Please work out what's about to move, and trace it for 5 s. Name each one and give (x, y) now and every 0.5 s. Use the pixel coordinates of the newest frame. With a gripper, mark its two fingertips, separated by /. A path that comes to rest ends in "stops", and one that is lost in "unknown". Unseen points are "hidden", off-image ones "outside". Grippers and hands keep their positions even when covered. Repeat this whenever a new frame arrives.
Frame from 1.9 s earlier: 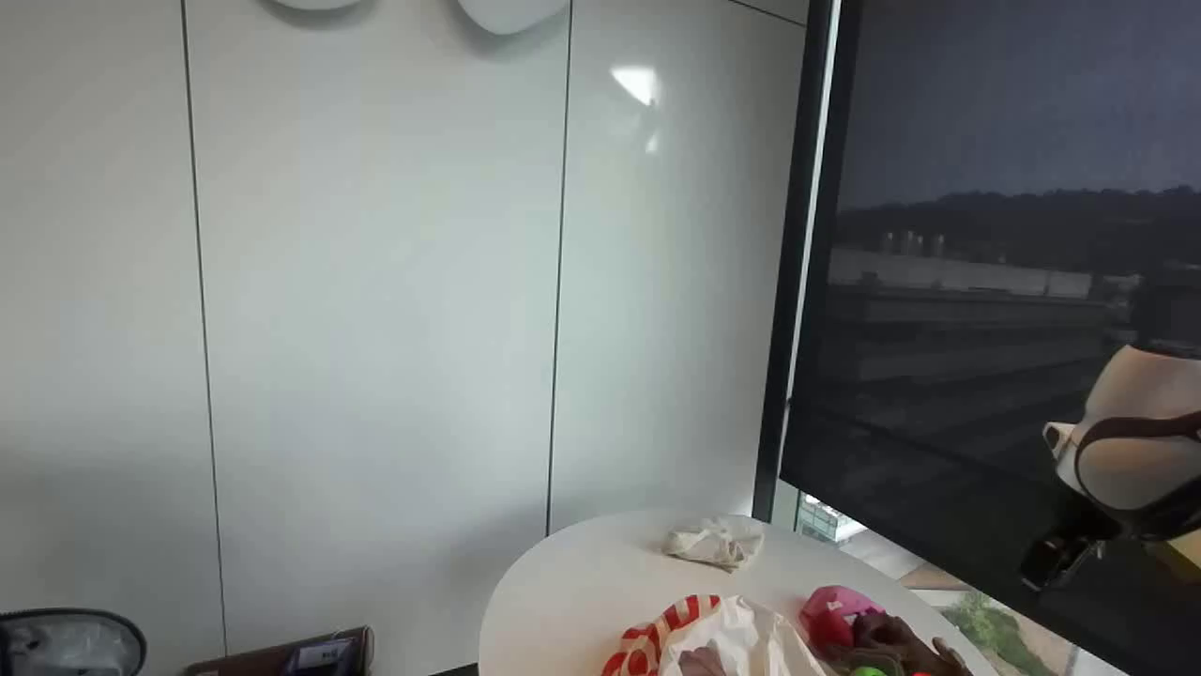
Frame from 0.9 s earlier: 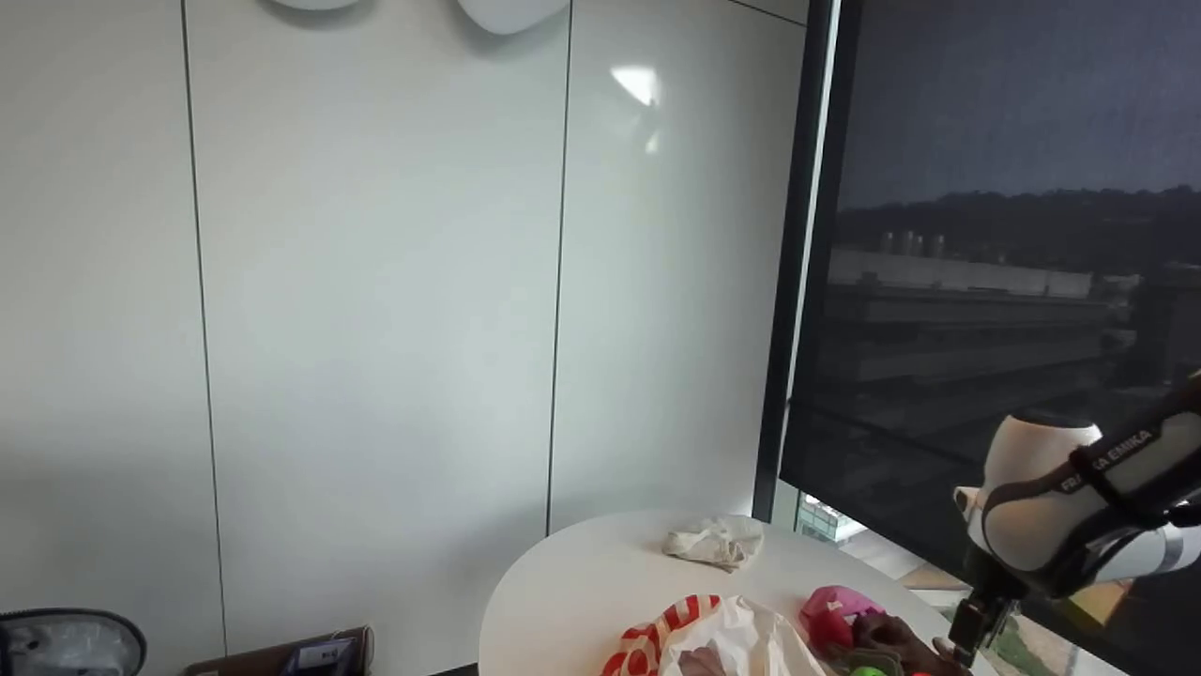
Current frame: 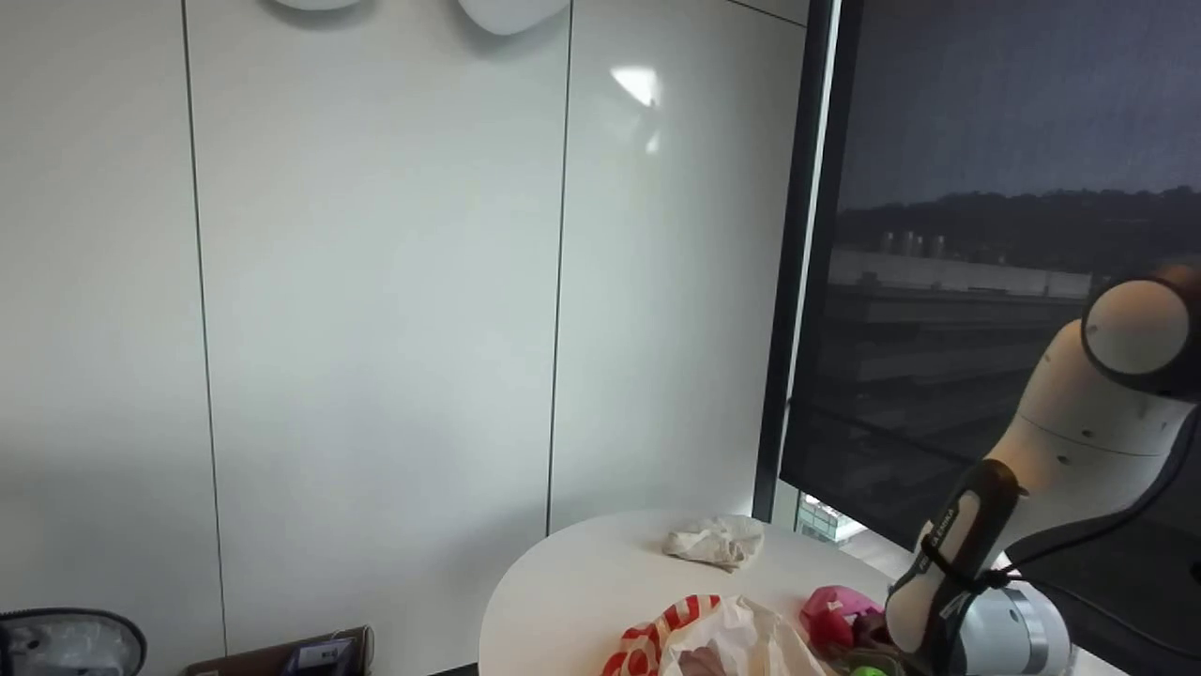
orange toy fruit: hidden hidden hidden hidden hidden hidden (715, 667) hidden (691, 674) stops
gripper: outside outside outside outside outside outside (698, 657)/outside (681, 672)/outside (761, 632)/outside (870, 652)/outside outside

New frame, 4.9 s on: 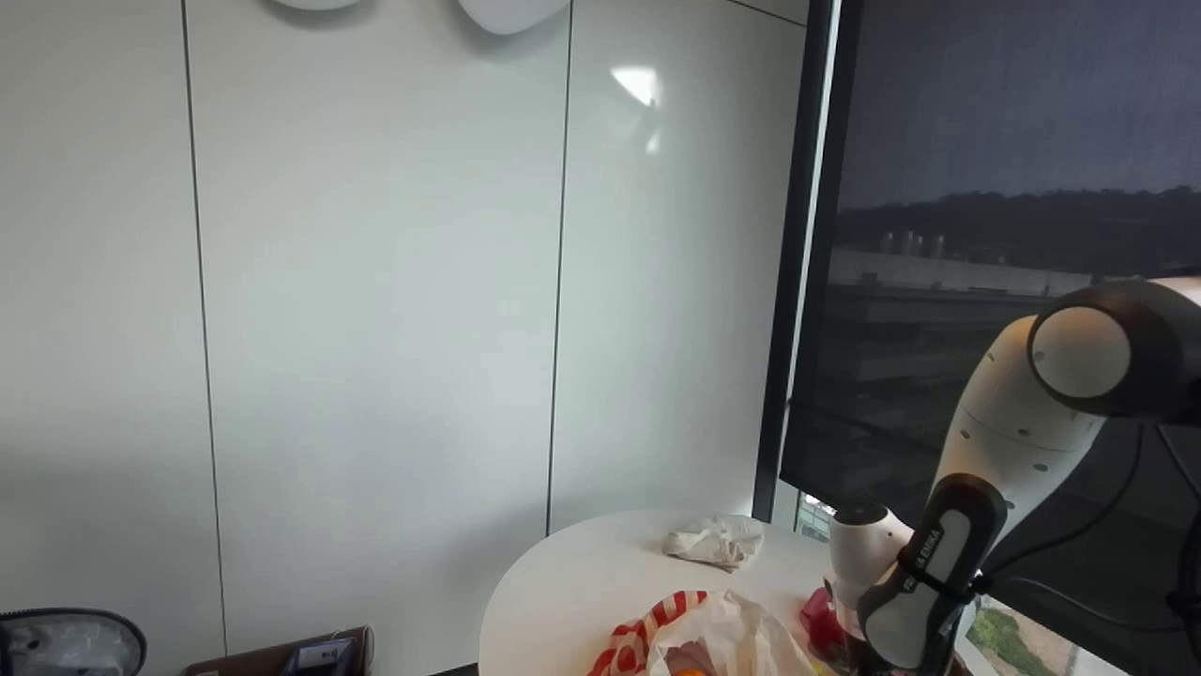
gripper: outside outside outside outside outside outside outside (747, 669)/outside (685, 645)/outside (701, 648)/outside (803, 627)/(796, 674)

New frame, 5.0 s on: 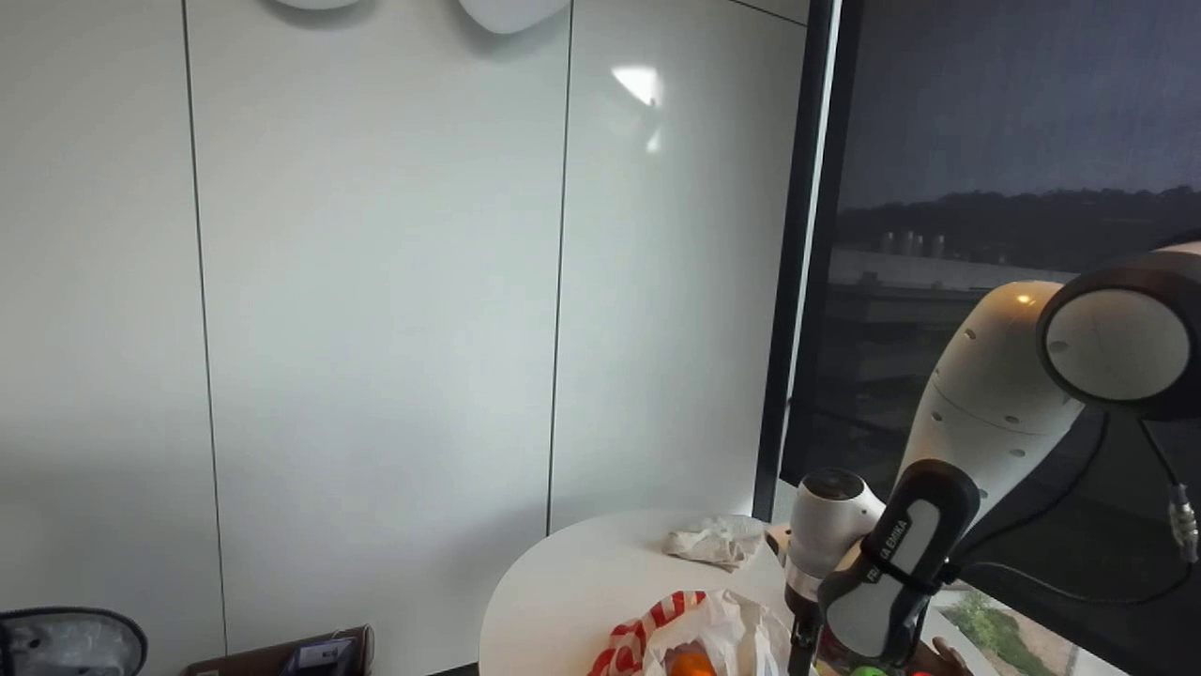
green toy fruit: (867, 674) (867, 674) (867, 674) (867, 674) (867, 674) (867, 674) (857, 666) (833, 660) (788, 665) (731, 668) (698, 665)
gripper: (803, 627)/(796, 674) (857, 626)/(831, 659) (889, 647)/(845, 666) outside outside outside outside (851, 639)/(809, 649) (795, 660)/outside (726, 660)/outside (700, 637)/outside

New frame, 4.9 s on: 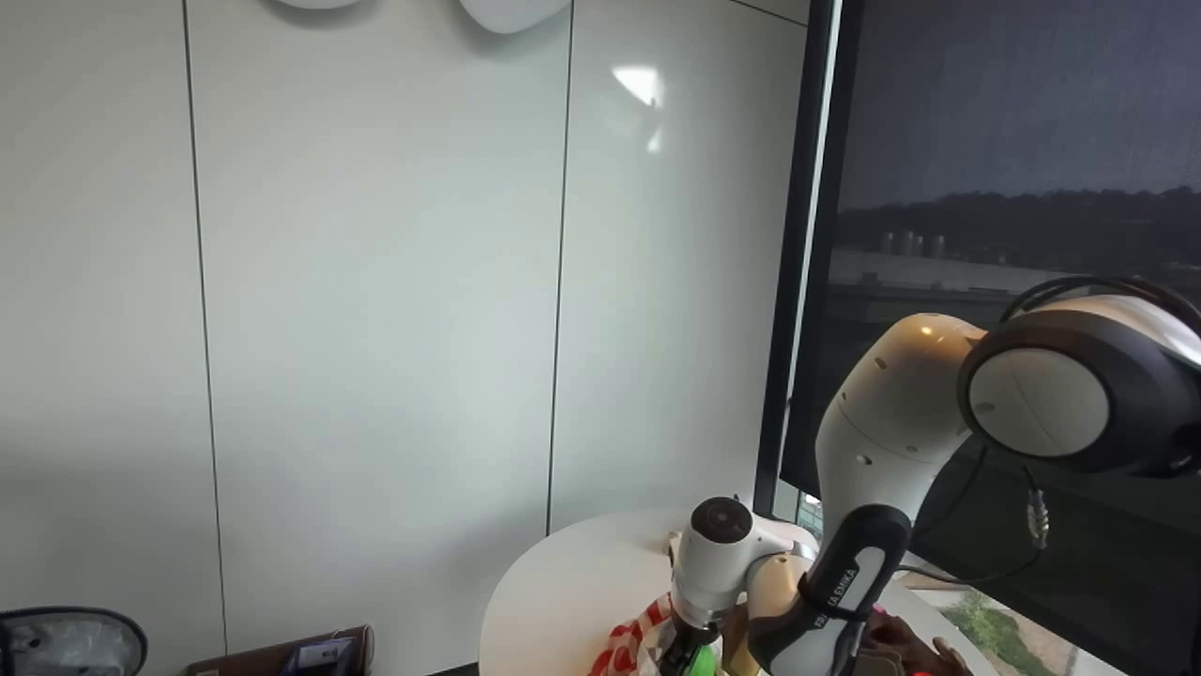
red and yellow toy fruit: hidden hidden hidden hidden hidden hidden hidden hidden hidden (859, 668) (770, 658)
gripper: (698, 637)/outside (738, 654)/outside (783, 652)/outside (856, 620)/(820, 646) (917, 630)/(871, 643) (934, 659)/(884, 668) outside outside outside outside (769, 650)/(754, 669)

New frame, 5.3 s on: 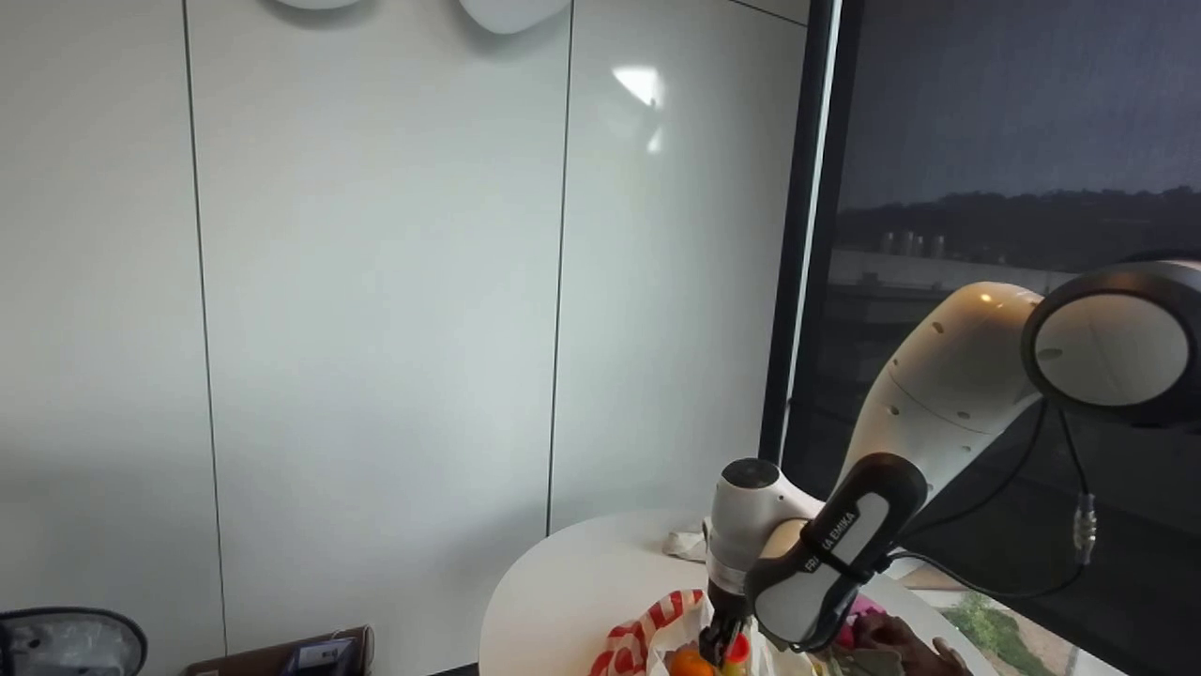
red and yellow toy fruit: (736, 655) (705, 662) (719, 672) stops
red plush radish with green leaves: (837, 635) hidden hidden hidden (837, 635) (837, 635) (838, 637) (841, 639) (849, 635) (857, 631) (869, 608)
gripper: (731, 641)/(717, 662) (698, 642)/(681, 667) (723, 625)/(698, 662) (790, 585)/(760, 613) (839, 566)/(802, 582) (841, 591)/(800, 599) (863, 620)/(819, 625) (858, 632)/(822, 636) (849, 642)/(837, 643) (861, 624)/(855, 624) (868, 597)/(863, 598)

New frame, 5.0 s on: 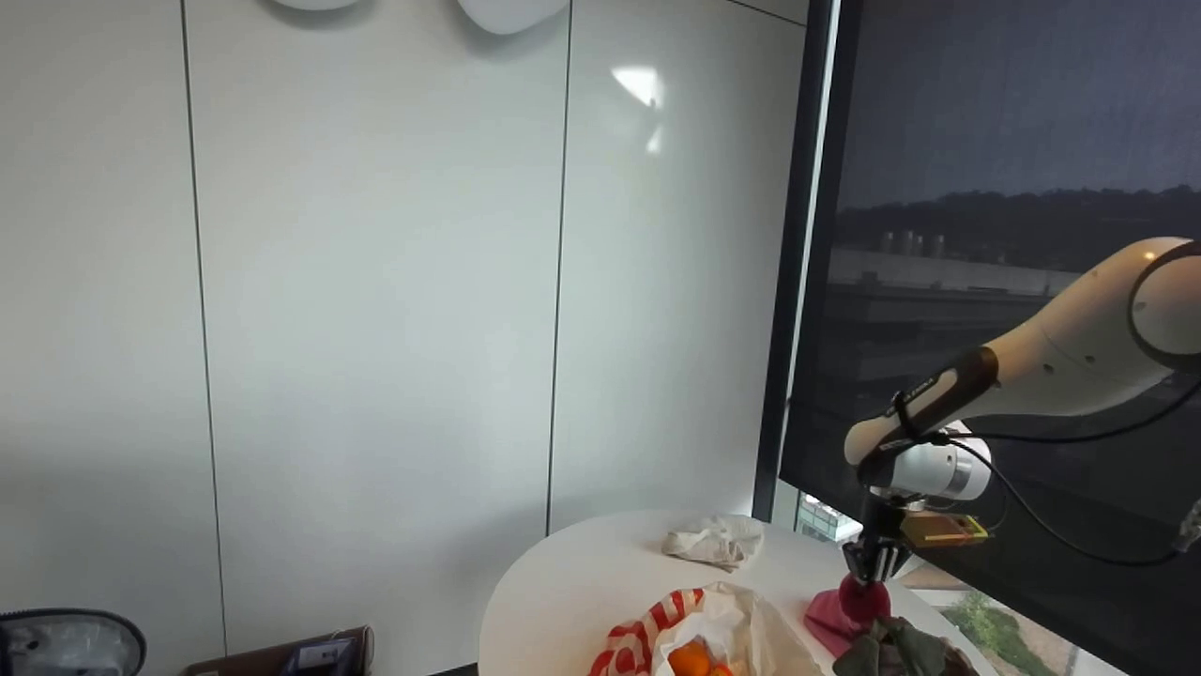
red plush radish with green leaves: (869, 608) (814, 649) hidden hidden hidden hidden (689, 672) stops
gripper: (868, 597)/(863, 598) (813, 643)/(810, 646) (735, 642)/(733, 647) (723, 652)/(722, 658) (696, 673)/outside (674, 655)/(673, 664) (692, 646)/outside (718, 600)/(706, 646) (794, 563)/(771, 595) (868, 566)/(832, 584) (905, 596)/(861, 603)

